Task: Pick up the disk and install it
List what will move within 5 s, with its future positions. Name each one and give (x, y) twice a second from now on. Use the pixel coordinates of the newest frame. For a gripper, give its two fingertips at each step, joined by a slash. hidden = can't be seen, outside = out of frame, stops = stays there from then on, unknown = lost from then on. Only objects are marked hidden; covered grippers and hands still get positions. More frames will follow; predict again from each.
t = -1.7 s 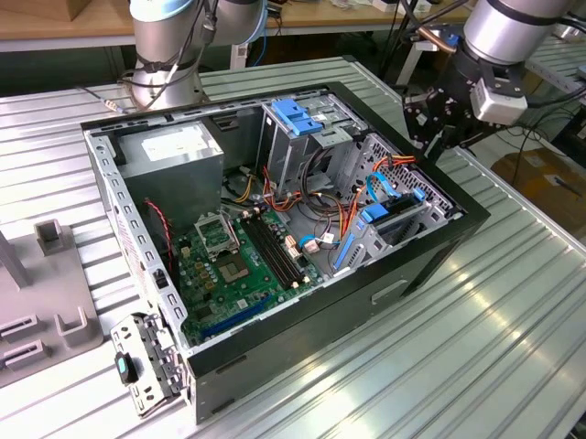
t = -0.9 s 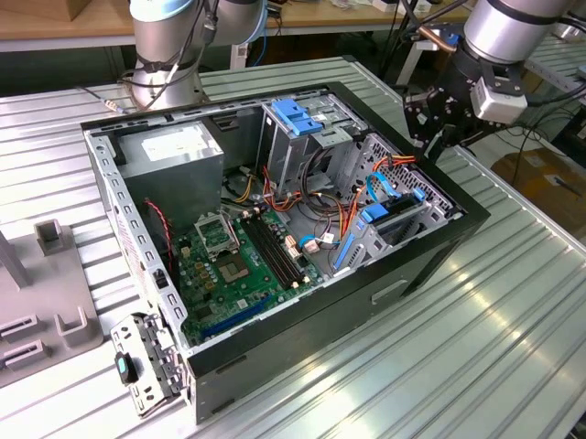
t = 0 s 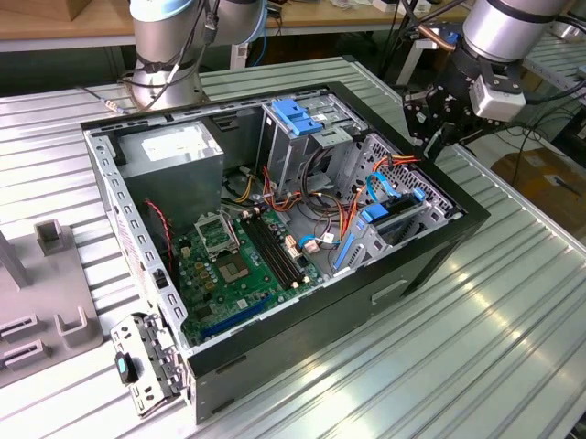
gripper: (418, 151)/(431, 153) (418, 151)/(431, 153) (422, 152)/(426, 152) (422, 152)/(426, 152) (422, 152)/(426, 152) (423, 150)/(427, 151) (424, 148)/(429, 149) (424, 148)/(428, 149) (418, 151)/(422, 151) stops

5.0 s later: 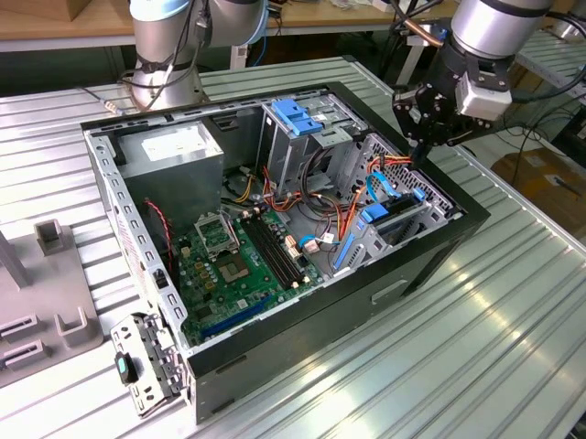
gripper: (415, 154)/(419, 154) (416, 155)/(420, 156) (418, 156)/(422, 158) (420, 158)/(424, 160) (421, 159)/(425, 161) (423, 161)/(426, 164) (424, 163)/(428, 166) (424, 164)/(428, 166) (423, 164)/(427, 166) stops

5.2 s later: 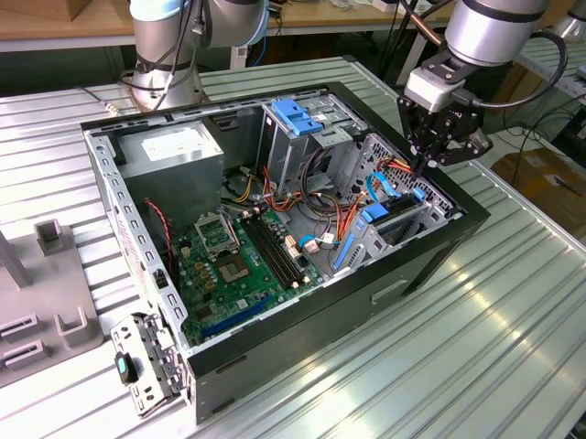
black SATA power connector: (413, 175) (411, 174) (409, 174) (406, 174) (406, 176) (407, 179) (406, 181) (406, 182) (405, 184) stops
gripper: (419, 167)/(423, 169) (418, 167)/(421, 170) (414, 164)/(418, 167) (411, 163)/(415, 166) (412, 166)/(415, 169) (413, 170)/(417, 173) (412, 173)/(415, 176) (412, 174)/(415, 177) stops

